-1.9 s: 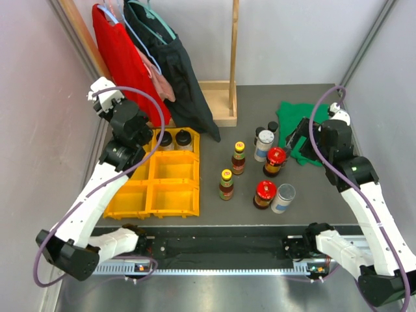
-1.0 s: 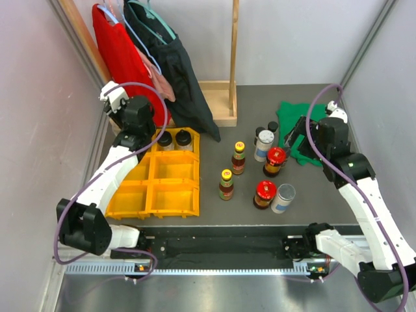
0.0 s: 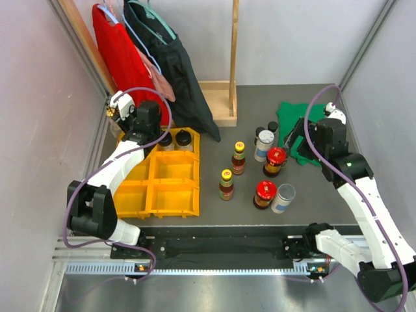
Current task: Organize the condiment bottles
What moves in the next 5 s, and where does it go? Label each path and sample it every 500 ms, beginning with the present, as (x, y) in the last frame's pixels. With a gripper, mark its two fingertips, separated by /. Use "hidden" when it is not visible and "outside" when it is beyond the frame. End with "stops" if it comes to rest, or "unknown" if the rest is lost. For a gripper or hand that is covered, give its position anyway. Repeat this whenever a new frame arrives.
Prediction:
robot's left gripper: (121, 124)/(127, 118) (123, 124)/(140, 109) (122, 123)/(141, 106) (130, 124)/(154, 114) (197, 152)/(216, 161) (214, 157)/(232, 170) (223, 170)/(239, 182) (227, 173)/(233, 176) (220, 168)/(228, 173) (189, 143)/(199, 144) (156, 139)/(165, 137)
robot's right gripper: (286, 138)/(308, 147) (286, 138)/(308, 147) (285, 139)/(308, 147) (278, 144)/(301, 149) (271, 153)/(292, 156) (272, 153)/(293, 157) (280, 156)/(302, 162) (282, 168)/(304, 174) (283, 167)/(306, 173) (283, 162)/(306, 168) (281, 161)/(303, 168)

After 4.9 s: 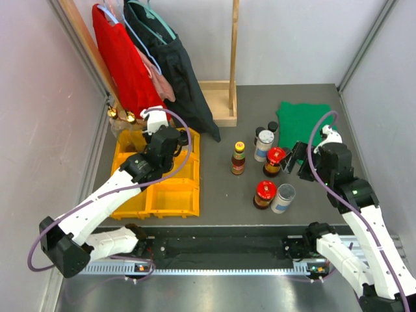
yellow-capped sauce bottle: (239, 159) (239, 159) (239, 159) (239, 159) (239, 159) (239, 159) (239, 159) (235, 158) (227, 156) (195, 151) (180, 162)
robot's left gripper: (157, 138)/(166, 136) (157, 151)/(166, 149) (153, 155)/(162, 152) (146, 157)/(168, 148) (140, 153)/(164, 143) (133, 156)/(157, 146) (129, 160)/(153, 151) (127, 162)/(151, 154) (125, 163)/(150, 154) stops
robot's right gripper: (282, 161)/(304, 167) (279, 165)/(301, 171) (277, 167)/(299, 171) (257, 169)/(276, 164) (240, 153)/(262, 147) (230, 150)/(251, 145) (231, 152)/(246, 148) (236, 150)/(243, 149) (224, 150)/(231, 147) (192, 144)/(199, 140) (175, 155)/(181, 151)

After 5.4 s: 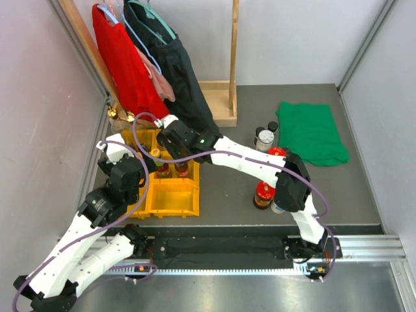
robot's left gripper: (123, 164)/(148, 155) (123, 164)/(148, 155) (123, 164)/(148, 155) (135, 161)/(160, 157) (161, 157)/(184, 159) (222, 174)/(240, 189) (251, 185)/(264, 205) (263, 185)/(274, 206) (265, 182)/(275, 200) (261, 178)/(271, 193) (228, 172)/(243, 183)
robot's right gripper: (175, 159)/(181, 154) (168, 160)/(183, 149) (166, 151)/(187, 138) (204, 142)/(229, 134) (249, 154)/(275, 152) (269, 156)/(295, 159) (282, 157)/(308, 164) stops

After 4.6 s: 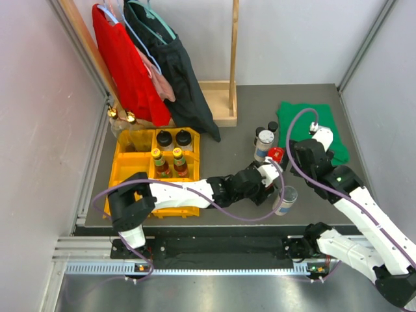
red-lidded sauce jar: (263, 189) hidden hidden hidden hidden hidden hidden hidden hidden (165, 196) (165, 196)
robot's left gripper: (258, 178)/(269, 192) (222, 170)/(238, 179) (181, 169)/(201, 171) (156, 180)/(175, 175) (152, 180)/(169, 171) (151, 182)/(169, 174) (151, 190)/(170, 186) (151, 191)/(169, 187) (152, 189)/(170, 185) (150, 188)/(173, 183) (147, 177)/(171, 171)
robot's right gripper: (285, 159)/(310, 166) (283, 159)/(309, 166) (278, 159)/(304, 165) (276, 159)/(301, 165) (274, 159)/(299, 165) (273, 159)/(297, 164) (270, 159)/(295, 164) (269, 161)/(293, 165) (264, 161)/(288, 165) stops

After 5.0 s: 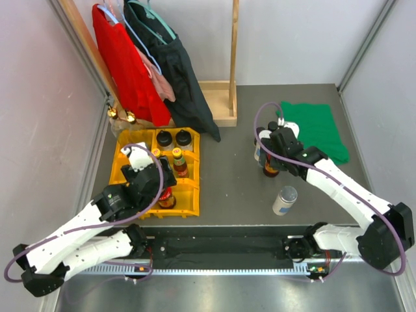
red-lidded sauce jar: (274, 162) (274, 162) (273, 161) (270, 161) (253, 167) (219, 174) (193, 178) (182, 182) (183, 194) stops
robot's left gripper: (146, 176)/(171, 170) (145, 172)/(170, 168) (144, 170)/(169, 166) (141, 170)/(166, 166) (139, 170)/(164, 164) (130, 172)/(153, 161) (121, 173)/(141, 157) (119, 173)/(139, 156) (119, 173)/(138, 156) stops
robot's right gripper: (262, 162)/(286, 164) (262, 158)/(284, 161) (264, 157)/(283, 160) (265, 157)/(281, 159) (246, 164)/(263, 162) (217, 176)/(232, 168) (189, 181)/(203, 171) (178, 187)/(192, 176) (178, 199)/(191, 187) stops

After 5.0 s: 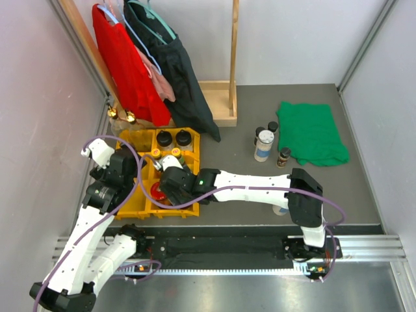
white shaker with blue label: (263, 146) (263, 146) (263, 146) (263, 146) (263, 146) (263, 146) (263, 146) (263, 146) (253, 143) (238, 139) hidden
robot's left gripper: (116, 174)/(135, 157) (116, 174)/(135, 157) (121, 170)/(142, 156) (156, 158)/(176, 155) (201, 158)/(221, 164) (234, 137)/(254, 145) (251, 136)/(270, 147) (256, 135)/(274, 146) (258, 135)/(270, 142) (246, 136)/(259, 144) (197, 123)/(214, 127)
robot's right gripper: (176, 199)/(188, 187) (171, 197)/(188, 182) (172, 181)/(194, 165) (222, 157)/(247, 152) (263, 146)/(287, 152) (283, 149)/(304, 160) (302, 150)/(321, 164) (300, 152)/(320, 167) stops

